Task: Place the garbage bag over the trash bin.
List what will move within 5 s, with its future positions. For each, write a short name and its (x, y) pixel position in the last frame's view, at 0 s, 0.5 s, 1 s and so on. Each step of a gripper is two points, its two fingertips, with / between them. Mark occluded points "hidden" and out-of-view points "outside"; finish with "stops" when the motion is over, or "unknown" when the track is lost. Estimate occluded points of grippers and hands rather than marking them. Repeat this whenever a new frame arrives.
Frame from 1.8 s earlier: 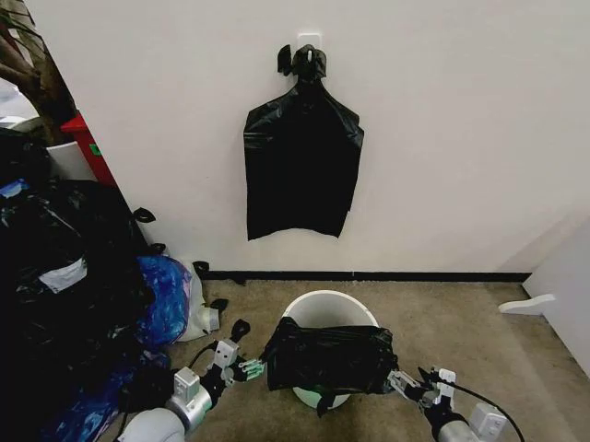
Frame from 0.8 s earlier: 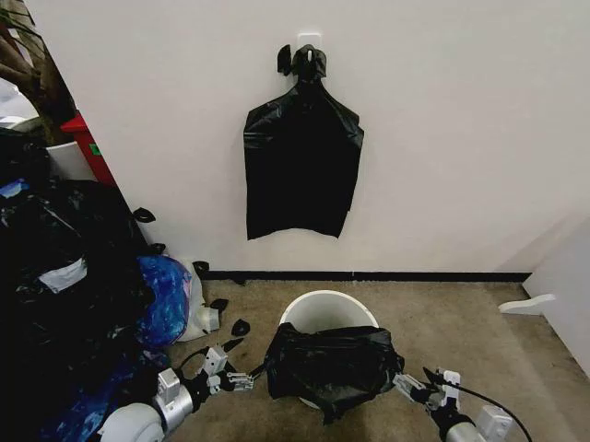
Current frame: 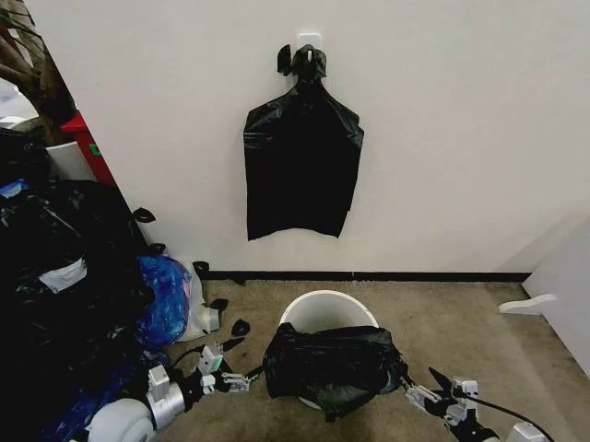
black garbage bag: (332, 367) (332, 367) (332, 367) (332, 367) (332, 367) (332, 367) (332, 367) (332, 367) (332, 362) (330, 354) (322, 336)
white trash bin: (328, 347) (328, 347) (328, 347) (328, 347) (328, 347) (328, 347) (328, 347) (328, 347) (328, 346) (327, 343) (325, 329)
robot's left gripper: (243, 342)/(265, 366) (228, 315)/(248, 341) (211, 263)/(243, 271) (220, 269)/(255, 275) (217, 263)/(253, 269) (212, 257)/(250, 262) (207, 246)/(245, 252) (208, 242)/(247, 249) (210, 241)/(249, 249) (215, 243)/(253, 250) (217, 244)/(256, 252)
robot's right gripper: (425, 366)/(396, 365) (430, 358)/(400, 361) (423, 288)/(391, 288) (415, 258)/(384, 265) (402, 265)/(378, 284) (372, 261)/(353, 281) (354, 274)/(335, 294) (354, 294)/(335, 313) (350, 295)/(334, 310) (342, 302)/(337, 307) (338, 295)/(338, 295)

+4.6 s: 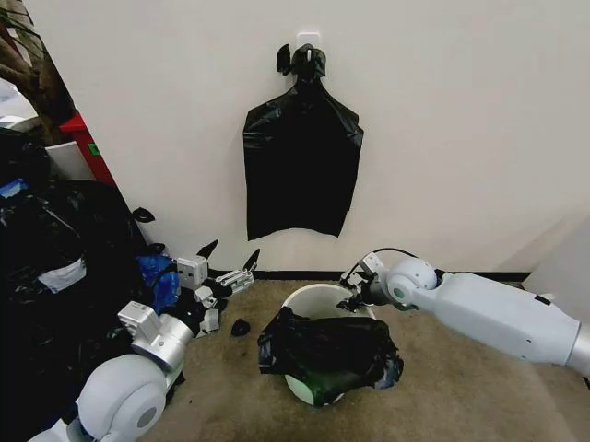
black garbage bag: (329, 352) (320, 332) (311, 313) (308, 299) (312, 309) (314, 318) (315, 322) stops
white trash bin: (326, 343) (325, 325) (323, 308) (324, 296) (329, 309) (332, 319) (334, 324) stops
robot's left gripper: (216, 243)/(254, 251) (215, 242)/(254, 250) (181, 231)/(221, 232) (178, 233)/(218, 233) (173, 231)/(214, 231) (174, 231)/(214, 230) (174, 229)/(215, 229) (168, 225)/(210, 224) (174, 240)/(214, 241) (186, 256)/(225, 259) (189, 257)/(229, 260)
robot's right gripper: (340, 302)/(337, 305) (340, 288)/(340, 288) (357, 296)/(357, 296) (365, 294)/(364, 294) (372, 326)/(372, 325) (373, 323)/(373, 323) (374, 328)/(373, 328) (392, 329)/(372, 317) (391, 278)/(352, 274) (348, 293)/(312, 293) (345, 300)/(316, 299)

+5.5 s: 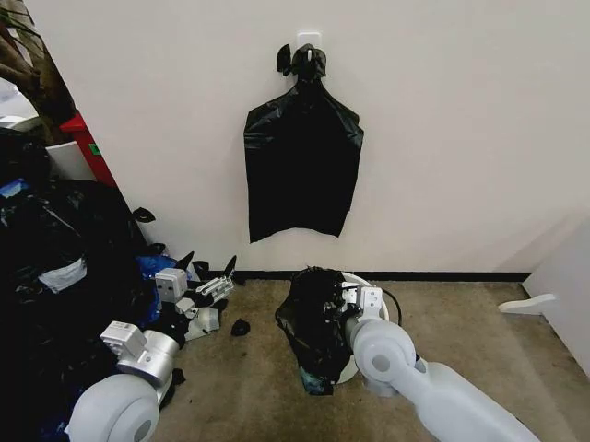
robot's left gripper: (191, 255)/(231, 258) (211, 261)/(249, 269) (233, 279)/(268, 290) (246, 263)/(280, 274) (261, 275)/(293, 288) (272, 285)/(304, 298) (278, 293)/(310, 305) (284, 297)/(316, 305) (286, 302)/(317, 308) (293, 307)/(311, 310) (301, 311)/(302, 311)
robot's right gripper: (336, 302)/(325, 301) (334, 299)/(334, 299) (341, 294)/(341, 294) (327, 295)/(327, 295) (331, 292)/(330, 292) (330, 294)/(329, 294) (328, 295)/(328, 295) (333, 297)/(333, 297) stops

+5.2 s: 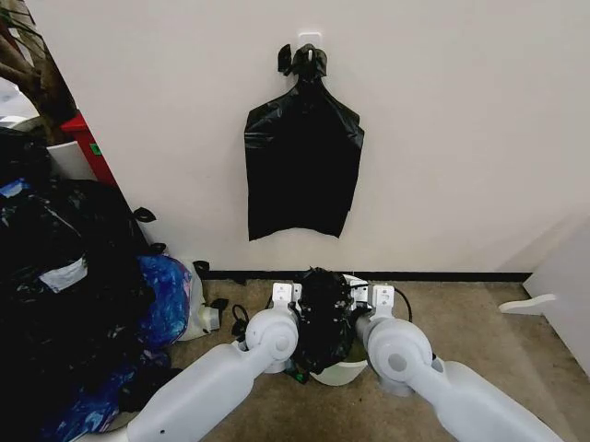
black garbage bag: (319, 323) (318, 313) (317, 300) (316, 285) (315, 270) (318, 265) (316, 263) (309, 252) (301, 240) (303, 235) (307, 231)
white trash bin: (337, 328) (336, 317) (328, 305) (316, 292) (303, 278) (311, 282) (304, 277) (296, 266) (289, 254) (289, 249) (291, 245)
robot's left gripper: (300, 312)/(301, 312) (300, 300)/(300, 300) (284, 272)/(285, 272) (262, 262)/(263, 262) (255, 258)/(256, 258) (262, 260)/(263, 260) (257, 258)/(258, 258) (244, 259)/(244, 258) (233, 243)/(234, 243) (237, 238)/(238, 238) (239, 232)/(240, 232)
robot's right gripper: (337, 300)/(336, 300) (343, 292)/(343, 292) (343, 275)/(343, 275) (359, 259)/(359, 259) (379, 254)/(379, 254) (375, 255)/(374, 255) (386, 250)/(379, 252) (404, 241)/(375, 240) (382, 267)/(352, 250) (345, 273)/(321, 251) (336, 266)/(324, 255)

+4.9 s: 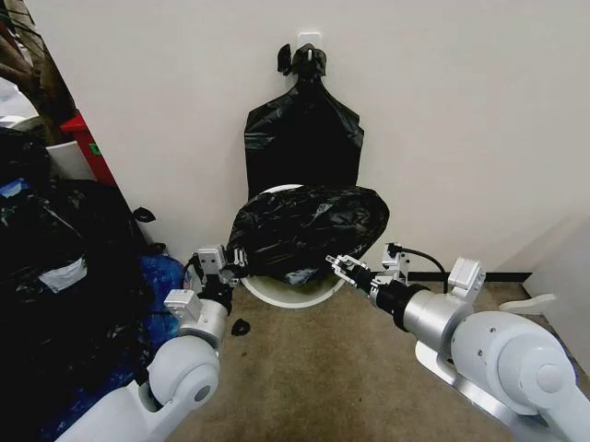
black garbage bag: (307, 231) (307, 228) (305, 235) (301, 249) (300, 253) (299, 254) (299, 255) (291, 254) (282, 253) (285, 272) (289, 292)
white trash bin: (291, 246) (290, 241) (286, 234) (290, 232) (288, 231) (286, 230) (284, 229) (277, 228) (270, 227) (278, 245) (285, 263)
robot's left gripper: (240, 233)/(241, 233) (238, 229)/(239, 229) (234, 227)/(235, 227) (235, 227)/(236, 227) (235, 228)/(236, 228) (238, 234)/(239, 233) (231, 230)/(232, 230) (224, 224)/(225, 223) (220, 223)/(221, 223) (223, 228)/(224, 228) (235, 249)/(236, 249)
robot's right gripper: (337, 267)/(322, 253) (334, 262)/(333, 261) (333, 291)/(333, 291) (316, 337)/(316, 337) (307, 343)/(307, 343) (329, 318)/(329, 318) (350, 320)/(337, 319) (378, 319)/(343, 323) (390, 322)/(350, 327) (406, 302)/(364, 310) (368, 248)/(330, 277)

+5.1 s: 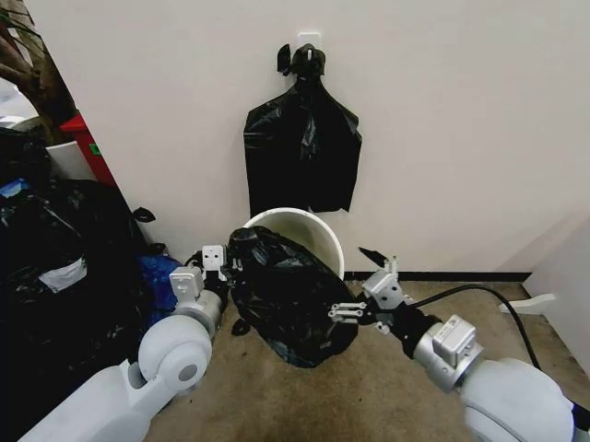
black garbage bag: (289, 296) (300, 302) (307, 307) (311, 311) (320, 310) (328, 313) (334, 320) (335, 319) (319, 304) (301, 295) (298, 283)
white trash bin: (287, 267) (299, 271) (305, 273) (305, 281) (312, 298) (324, 316) (335, 322) (336, 320) (316, 301) (299, 291) (296, 280)
robot's left gripper: (237, 250)/(238, 250) (249, 253)/(250, 253) (253, 253)/(254, 253) (255, 255)/(256, 255) (263, 266)/(264, 267) (274, 269)/(274, 270) (282, 271)/(283, 271) (283, 265)/(284, 265) (267, 271)/(267, 271) (253, 273)/(254, 273) (249, 265)/(250, 265)
robot's right gripper: (357, 250)/(320, 282) (323, 261)/(293, 295) (324, 261)/(306, 280) (327, 258)/(326, 259) (346, 235)/(346, 235) (360, 232)/(360, 232) (349, 243)/(349, 243) (355, 245)/(355, 246) (378, 218)/(364, 236) (407, 214)/(377, 225) (394, 313)/(364, 296)

